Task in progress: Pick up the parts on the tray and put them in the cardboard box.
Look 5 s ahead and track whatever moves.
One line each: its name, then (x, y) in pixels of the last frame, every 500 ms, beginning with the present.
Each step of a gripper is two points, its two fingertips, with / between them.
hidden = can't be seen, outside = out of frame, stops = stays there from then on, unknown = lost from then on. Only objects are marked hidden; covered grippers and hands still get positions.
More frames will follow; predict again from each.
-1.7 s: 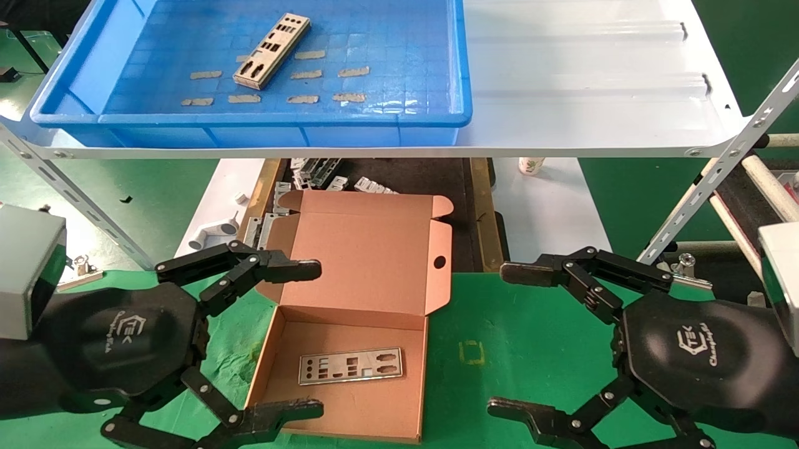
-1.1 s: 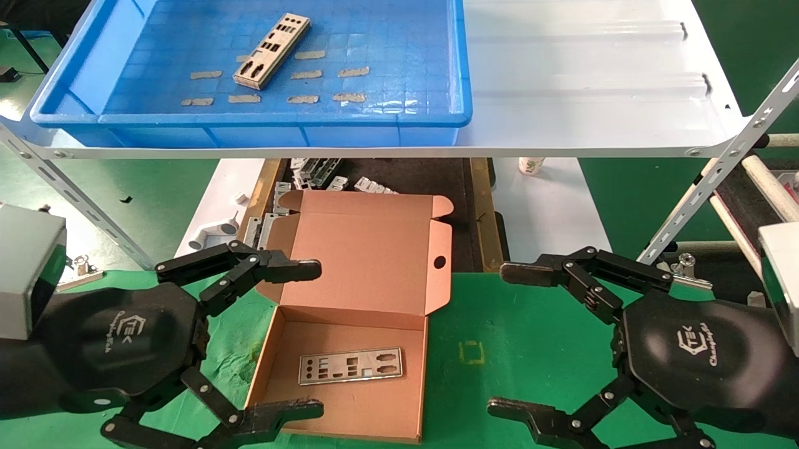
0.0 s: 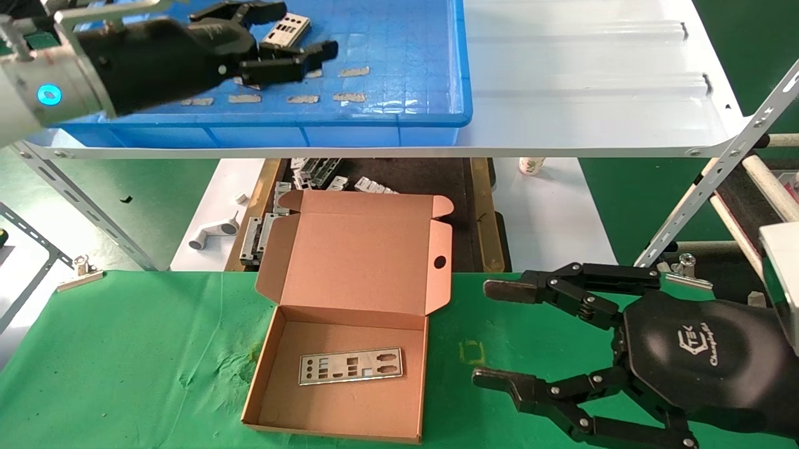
left gripper: (286, 10)/(337, 49) (283, 21)/(313, 43) (280, 31)/(288, 37) (269, 32)/(297, 41) (259, 33)/(307, 45) (260, 31)/(304, 43) (267, 30)/(297, 38) (263, 20)/(293, 29) (266, 21)/(296, 30) stops
right gripper: (484, 289)/(473, 377) (479, 306)/(473, 355) (473, 323)/(472, 334) stops

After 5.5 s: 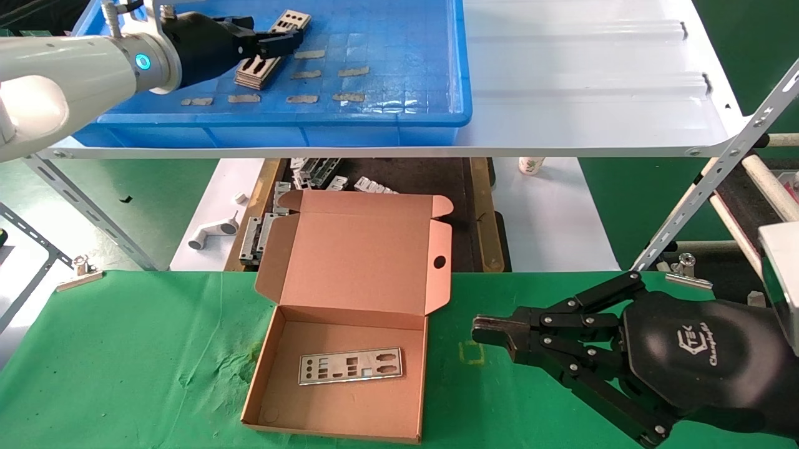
metal I/O shield plate: (273, 45) (273, 45) (273, 29) (273, 14) (287, 15) (345, 119) (357, 307) (356, 366) (349, 376) stops
left gripper: (256, 24)/(303, 36) (262, 25)/(301, 35) outside outside outside (360, 87)/(366, 128) (378, 289)/(365, 329) (376, 351)/(370, 384) (371, 354)/(365, 391) (375, 329)/(370, 383) (380, 298)/(379, 371)

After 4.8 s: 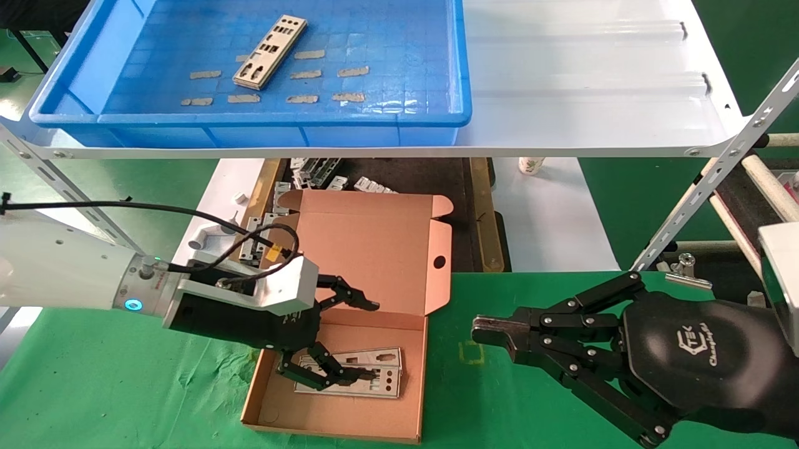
left gripper: (380, 306)/(376, 374) (380, 286)/(383, 367) (367, 268)/(377, 357) (346, 258)/(357, 362) (326, 270)/(329, 405) (320, 271)/(321, 415) (321, 268)/(323, 408) stops
right gripper: (473, 323)/(472, 334) (473, 322)/(471, 337) (477, 302)/(469, 358) (491, 281)/(478, 392) (498, 274)/(485, 402) stops

